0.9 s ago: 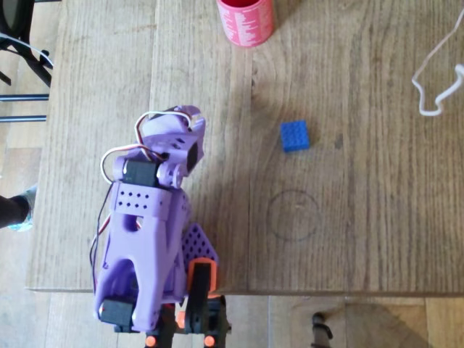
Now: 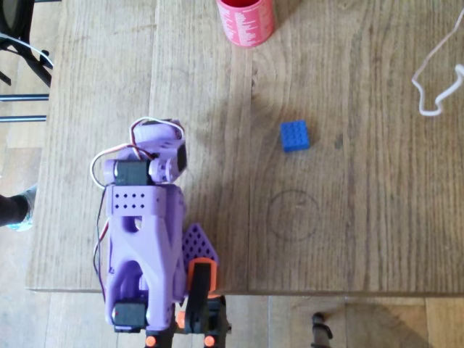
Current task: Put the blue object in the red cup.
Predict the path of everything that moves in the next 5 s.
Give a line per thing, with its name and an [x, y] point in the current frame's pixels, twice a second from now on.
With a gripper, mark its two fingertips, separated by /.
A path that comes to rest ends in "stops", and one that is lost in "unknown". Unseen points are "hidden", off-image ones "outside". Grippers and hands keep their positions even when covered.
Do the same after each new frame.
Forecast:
purple robot gripper: [173, 135]/[176, 128] [181, 130]/[188, 128] [249, 93]/[258, 87] [283, 97]/[293, 95] [280, 114]/[314, 105] [277, 130]/[335, 115] [269, 135]/[330, 118] [262, 139]/[325, 122] [265, 140]/[318, 125] [276, 139]/[310, 129] outside

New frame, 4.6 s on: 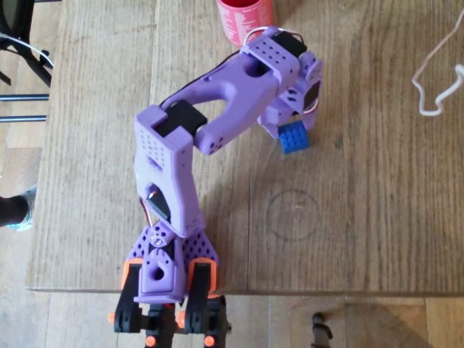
purple robot gripper: [278, 138]/[309, 130] outside outside outside outside outside outside outside outside [111, 57]/[106, 49] [154, 120]/[152, 112]

